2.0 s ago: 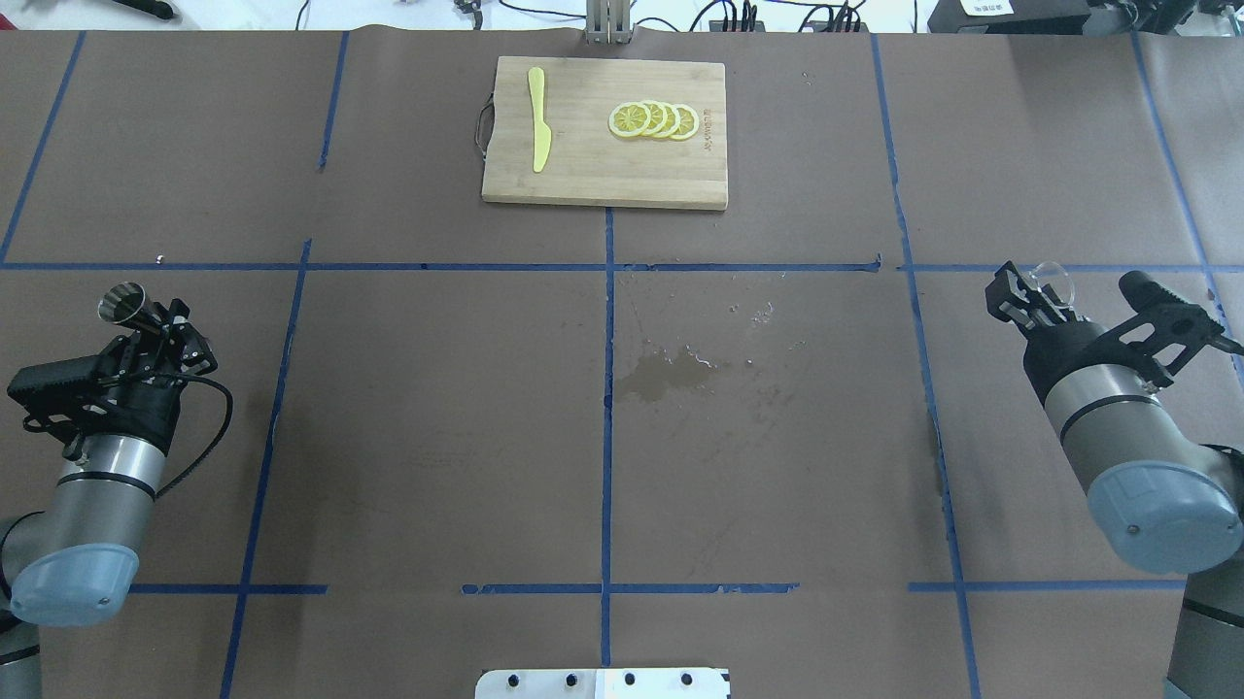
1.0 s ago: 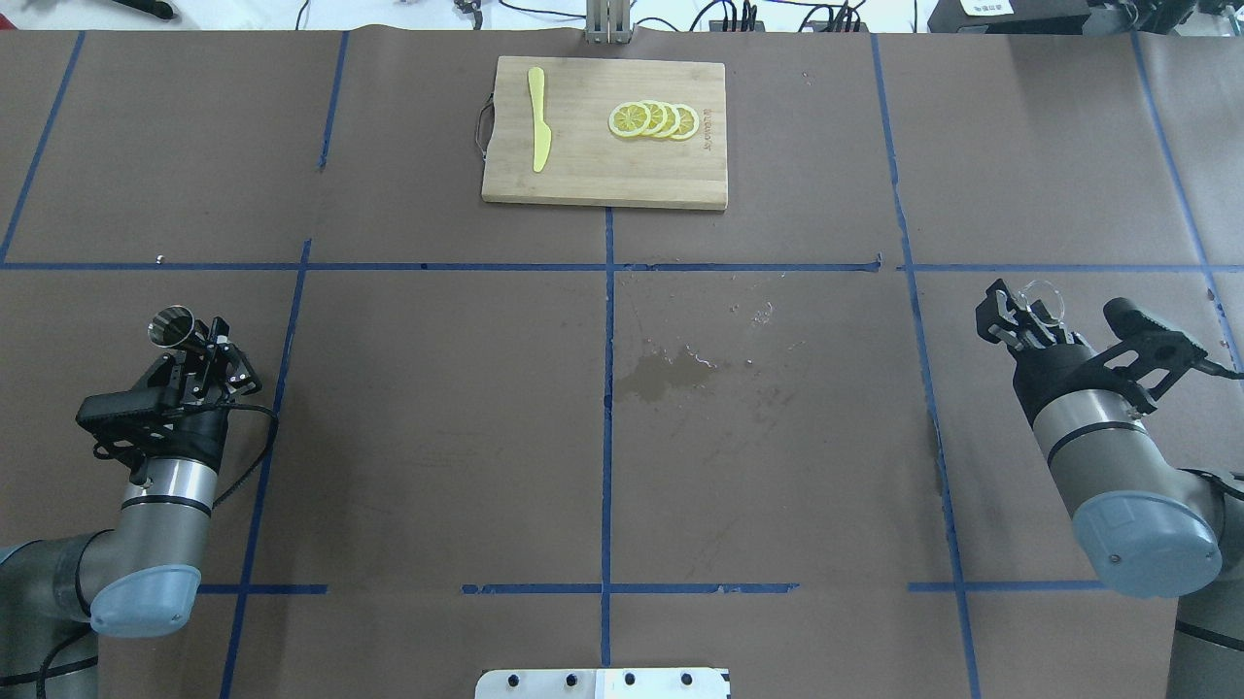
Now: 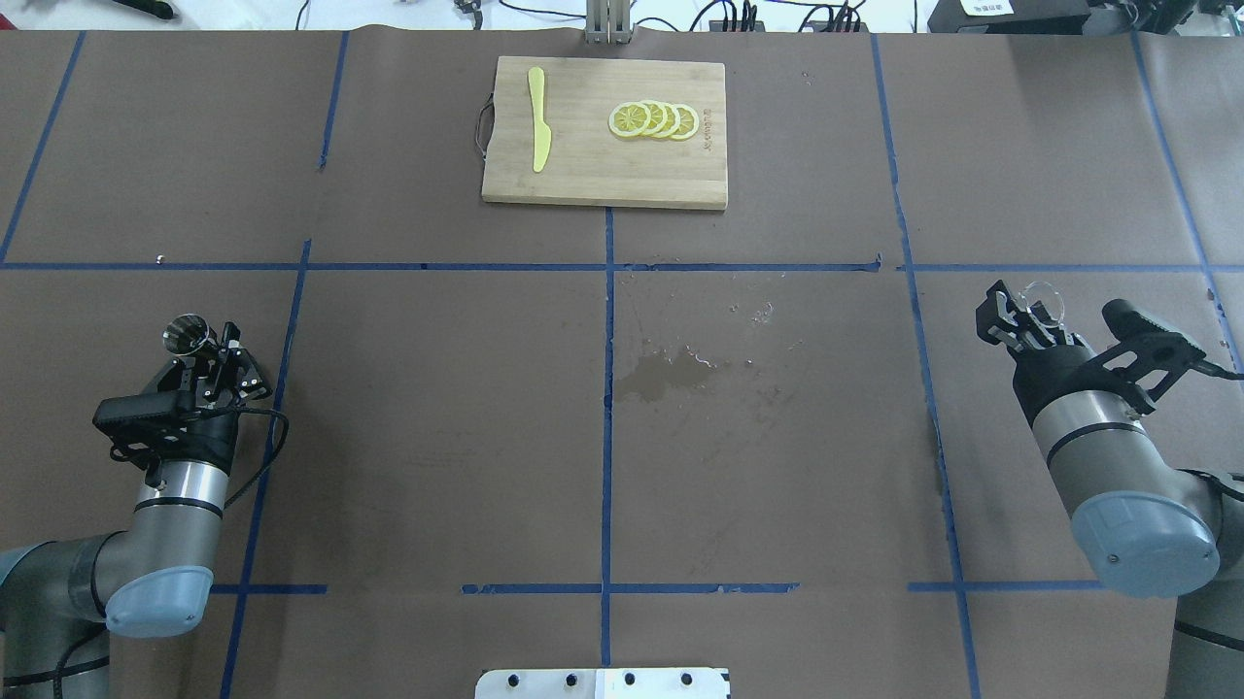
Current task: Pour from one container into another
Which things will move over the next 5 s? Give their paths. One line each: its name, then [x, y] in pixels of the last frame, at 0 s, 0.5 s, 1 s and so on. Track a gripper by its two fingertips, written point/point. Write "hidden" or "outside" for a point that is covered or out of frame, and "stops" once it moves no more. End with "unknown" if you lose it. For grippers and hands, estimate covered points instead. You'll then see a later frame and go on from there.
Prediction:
small clear glass cup: [1032, 309] [1032, 310] [1032, 311] [1032, 312] [1030, 319] [1022, 350] [1011, 375] [999, 392] [984, 397] stops
robot's left gripper: [214, 328]/[236, 325] [212, 330]/[245, 326] [200, 345]/[274, 339] [192, 366]/[267, 363] [178, 397]/[255, 400] [161, 411]/[241, 419] stops
robot's right gripper: [994, 289]/[1028, 307] [995, 289]/[1029, 307] [996, 290]/[1030, 308] [997, 291]/[1031, 309] [995, 298]/[1029, 315] [989, 328]/[1024, 340] [977, 361]/[1015, 369] [963, 374]/[1001, 380] [949, 375]/[988, 381] [940, 378]/[996, 387] [929, 386]/[1000, 394]

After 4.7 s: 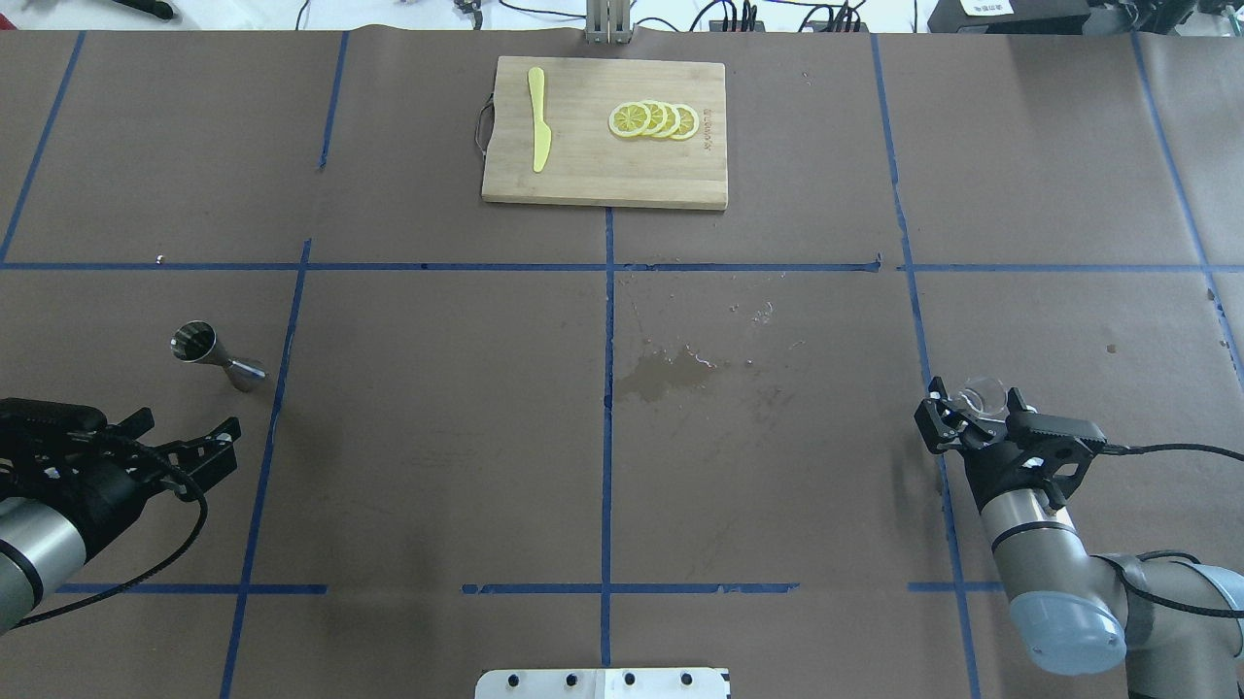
robot's left gripper: [155, 413]/[236, 423] [160, 414]/[241, 424] [163, 416]/[243, 426] [173, 426]/[252, 436] [190, 458]/[268, 472] [179, 497]/[261, 513] [142, 451]/[227, 476] [88, 300]/[179, 341] outside/[66, 220] outside outside
robot's right gripper: [933, 382]/[1004, 392] [929, 390]/[1001, 397] [963, 405]/[1040, 409] [974, 443]/[1052, 446] [996, 495]/[1077, 495] [1049, 525]/[1138, 530] [1144, 477]/[1235, 476] outside outside outside outside

